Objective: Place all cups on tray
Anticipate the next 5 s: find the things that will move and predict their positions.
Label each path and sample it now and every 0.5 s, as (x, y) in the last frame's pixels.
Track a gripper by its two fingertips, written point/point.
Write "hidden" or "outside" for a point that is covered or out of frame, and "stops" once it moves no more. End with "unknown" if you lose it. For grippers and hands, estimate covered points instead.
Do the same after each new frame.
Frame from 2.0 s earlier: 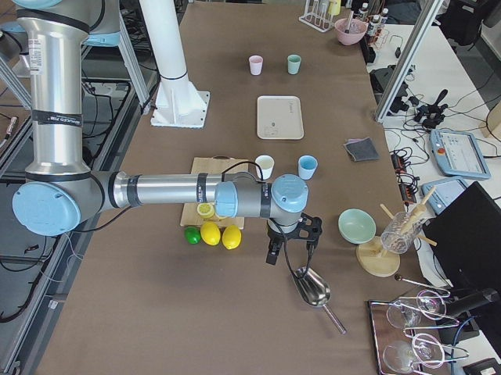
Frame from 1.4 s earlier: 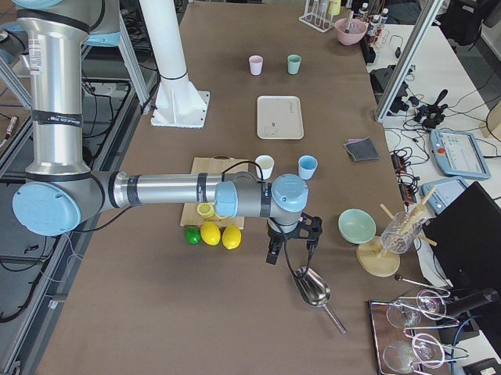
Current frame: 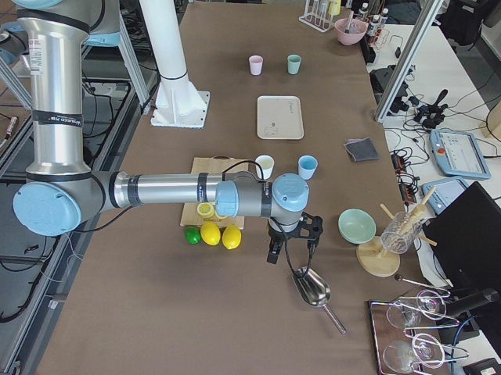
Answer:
robot's left gripper: outside outside outside outside/(295, 1) (288, 15)/(287, 20) (275, 31)/(275, 35) (264, 45)/(263, 50) (259, 51)/(257, 56) (258, 54)/(257, 58) (259, 58)/(258, 60) (262, 57)/(262, 58)
robot's right gripper: (280, 231)/(273, 257) (287, 219)/(282, 245) (299, 197)/(301, 221) (293, 192)/(299, 215) (292, 171)/(294, 193) (286, 155)/(287, 175) (283, 152)/(284, 171) (280, 155)/(280, 174) (277, 160)/(277, 178) (272, 161)/(272, 179) (269, 159)/(269, 178)

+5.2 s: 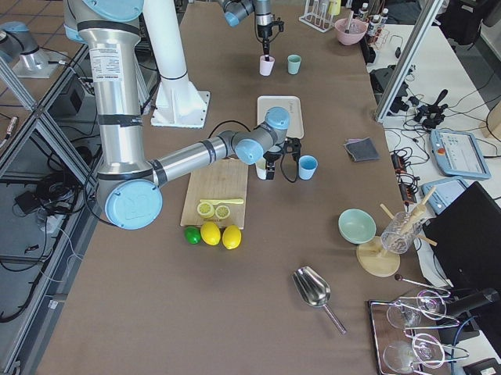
pink cup: (266, 66) (273, 70) (273, 80) (272, 89) hidden hidden hidden hidden hidden hidden hidden
cream white cup: (265, 167) (265, 167) (265, 161) (266, 153) (269, 139) (271, 126) (271, 121) (269, 121) stops
robot's left gripper: (267, 58)/(267, 59) (273, 64)/(273, 64) (274, 71)/(274, 72) (271, 83)/(271, 84) (271, 87)/(271, 87) (270, 88)/(270, 91) (275, 73)/(274, 80) (293, 50)/(292, 58) (305, 36)/(302, 44) (305, 34)/(302, 42) (303, 37)/(300, 46)
robot's right gripper: (268, 159)/(268, 178) (264, 163)/(264, 176) (264, 168)/(264, 171) (266, 157)/(266, 158) (269, 146)/(269, 146) (273, 130)/(273, 131) (271, 124)/(271, 124) (271, 124)/(271, 124) (267, 124)/(267, 124) (266, 125)/(266, 126) (268, 125)/(268, 129)

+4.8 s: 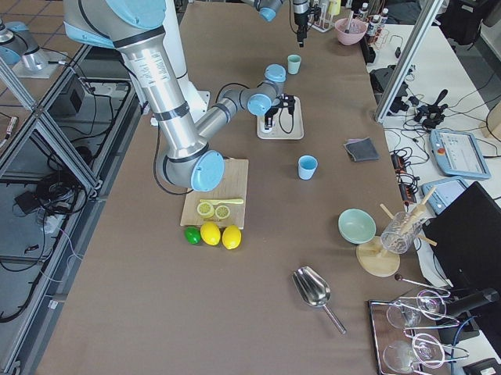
green cup: (294, 64) (294, 64) (295, 64) (295, 64) (301, 67) (299, 75) (295, 83) (292, 90) (289, 97) stops
robot's left gripper: (304, 35)/(301, 44) (300, 45)/(297, 53) (294, 53)/(292, 59) (295, 57)/(295, 57) (302, 59)/(302, 59) (297, 73)/(297, 74) (293, 77)/(294, 77) (285, 86)/(285, 86) (284, 93)/(284, 94) (290, 91)/(290, 92) (291, 87)/(292, 92)
robot's right gripper: (266, 127)/(267, 128) (271, 118)/(271, 129) (277, 110)/(277, 126) (288, 116)/(287, 133) (296, 141)/(297, 158) (301, 166)/(305, 183) stops

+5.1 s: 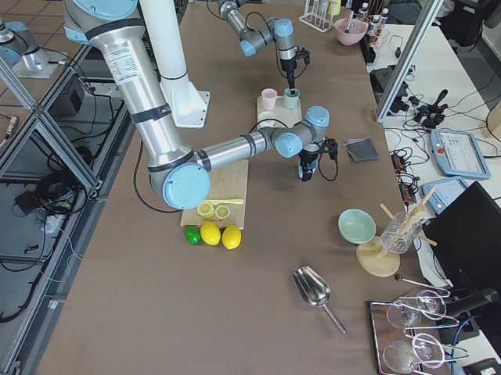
blue cup: (307, 167) (305, 164) (302, 147) (300, 129) (298, 118) (296, 122) stops
robot's left gripper: (292, 86)/(292, 91) (296, 78)/(297, 87) (301, 73)/(302, 82) (308, 58)/(306, 66) (309, 48)/(306, 56) (310, 43)/(308, 52) (313, 29)/(310, 38) (311, 11)/(307, 21) outside/(297, 8) outside outside
robot's right gripper: (301, 165)/(304, 180) (303, 167)/(304, 170) (309, 158)/(310, 159) (307, 129)/(307, 130) (295, 122)/(295, 122) (293, 121)/(293, 126) (305, 108)/(305, 123) (313, 120)/(314, 138) (321, 142)/(322, 162) (323, 194)/(326, 218) (303, 224)/(304, 251)

